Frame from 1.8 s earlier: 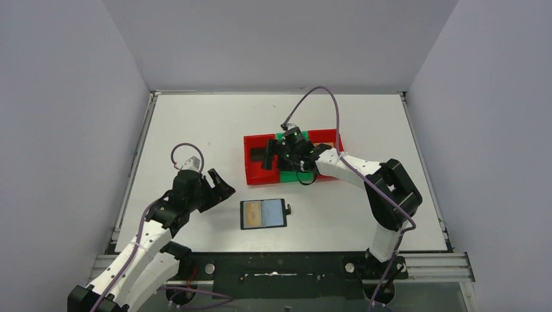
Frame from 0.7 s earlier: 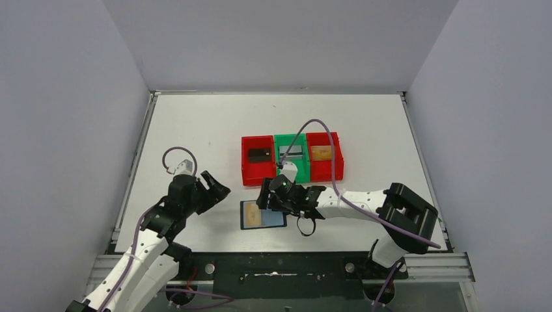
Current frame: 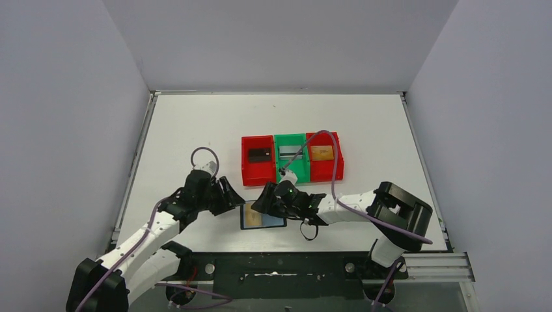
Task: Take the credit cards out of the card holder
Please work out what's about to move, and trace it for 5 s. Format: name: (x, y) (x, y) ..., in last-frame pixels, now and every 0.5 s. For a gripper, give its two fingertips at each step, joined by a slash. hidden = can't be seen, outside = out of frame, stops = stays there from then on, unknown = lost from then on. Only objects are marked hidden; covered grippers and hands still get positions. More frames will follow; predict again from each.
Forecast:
robot's left gripper: (236, 206)/(244, 202) (246, 212)/(252, 210) (246, 218)/(250, 217) (246, 218)/(250, 216) (246, 218)/(250, 216) (246, 218)/(249, 217) (247, 213)/(252, 211) (251, 211)/(256, 210) (251, 214)/(255, 214) stops
robot's right gripper: (253, 207)/(261, 209) (258, 211)/(262, 213) (258, 209)/(262, 210) (258, 211)/(262, 212) (259, 213)/(261, 213) (264, 213)/(264, 213) (264, 212)/(265, 213) (262, 211)/(266, 213) (263, 212)/(264, 213) (267, 210)/(269, 212) (262, 206)/(271, 211)

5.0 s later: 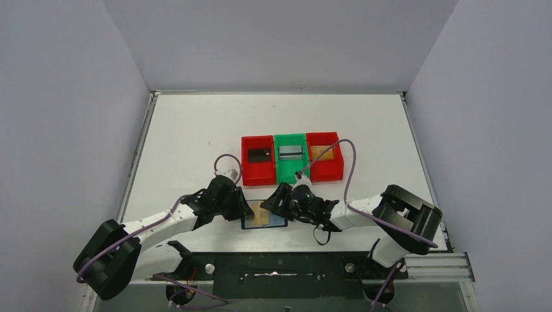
gold card with black stripe: (260, 213) (260, 213) (259, 214) (259, 214) (260, 214) (260, 214) (260, 214) (265, 211) (270, 207) (277, 201) (292, 183)
robot's left gripper: (250, 215)/(253, 214) (250, 215)/(253, 214) (250, 215)/(252, 215) (250, 215)/(251, 215) (251, 215)/(252, 215) (251, 215)/(252, 215) (251, 215)/(252, 215) (250, 215)/(251, 215) (246, 217)/(250, 216) (231, 198)/(242, 195) (206, 179)/(223, 175)
robot's right gripper: (262, 205)/(271, 210) (263, 211)/(266, 212) (263, 212)/(264, 212) (265, 210)/(266, 211) (265, 211)/(266, 212) (268, 210)/(269, 210) (265, 210)/(267, 212) (271, 209)/(271, 209) (277, 202)/(277, 202) (278, 200)/(278, 200) (304, 174)/(304, 174)

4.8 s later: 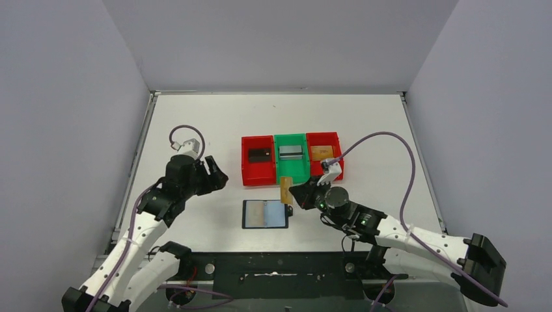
gold card with black stripe: (286, 190) (304, 171) (318, 155) hidden hidden hidden hidden hidden hidden (322, 153) hidden
robot's left gripper: (212, 181)/(227, 177) (199, 179)/(219, 175) (198, 183)/(219, 177) (197, 183)/(218, 177) (198, 183)/(218, 177) (198, 183)/(218, 177) (198, 183)/(218, 177) (198, 184)/(219, 178) (198, 184)/(219, 178) (199, 184)/(219, 179) (193, 182)/(214, 175)
robot's right gripper: (290, 188)/(290, 188) (326, 158)/(326, 158) (328, 157)/(328, 157) (325, 152)/(325, 152) (324, 150)/(324, 150) (321, 149)/(321, 149) (318, 146)/(318, 146) (319, 149)/(319, 146) (320, 148)/(321, 142) (308, 133)/(327, 126) (281, 190)/(301, 191)

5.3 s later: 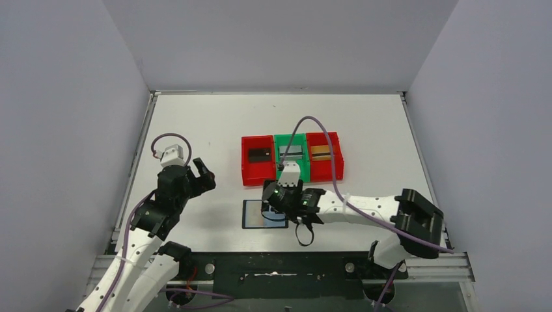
robot's left gripper: (192, 181)/(212, 174) (188, 181)/(208, 173) (188, 182)/(208, 173) (189, 182)/(210, 174) (194, 183)/(214, 176) (223, 186)/(239, 183) (251, 204)/(265, 204) (255, 211)/(269, 210) (265, 215)/(271, 215) (276, 217)/(282, 218) (269, 205)/(278, 206)
robot's right gripper: (265, 201)/(283, 201) (250, 210)/(264, 209) (248, 213)/(260, 211) (252, 212)/(260, 211) (259, 210)/(264, 210) (260, 210)/(266, 211) (265, 209)/(270, 211) (269, 210)/(275, 212) (272, 207)/(278, 210) (279, 195)/(293, 202) (286, 196)/(298, 203)

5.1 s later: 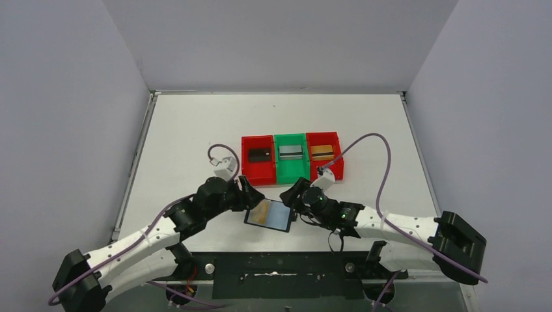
gold card: (260, 211) (260, 211) (260, 211) hidden hidden (266, 218) stops
robot's left gripper: (254, 196)/(264, 196) (221, 202)/(231, 197) (219, 204)/(231, 199) (220, 204)/(231, 199) (232, 202)/(242, 199) (252, 208)/(259, 206) (256, 217)/(263, 215) (258, 223)/(262, 222) stops
robot's right gripper: (281, 196)/(290, 200) (255, 202)/(264, 203) (250, 215)/(261, 214) (257, 223)/(267, 221) (261, 218)/(270, 216) (265, 214)/(272, 214) (267, 217)/(273, 217) (269, 217)/(271, 217) (272, 217)/(272, 217) stops

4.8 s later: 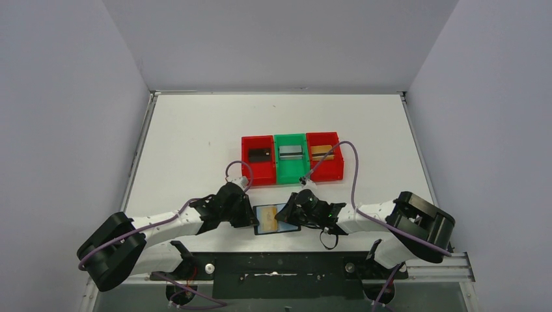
robot's left gripper: (259, 223)/(259, 223) (256, 221)/(263, 220) (259, 219)/(259, 219) (255, 219)/(255, 219) (259, 213)/(263, 213) (266, 218)/(271, 218) (267, 220)/(270, 219) (268, 220)/(269, 220) stops
robot's right gripper: (276, 218)/(276, 218) (276, 218)/(276, 218) (277, 217)/(277, 217) (282, 216)/(282, 216) (281, 216)/(283, 216) (282, 210)/(288, 212) (278, 214)/(283, 216) stops

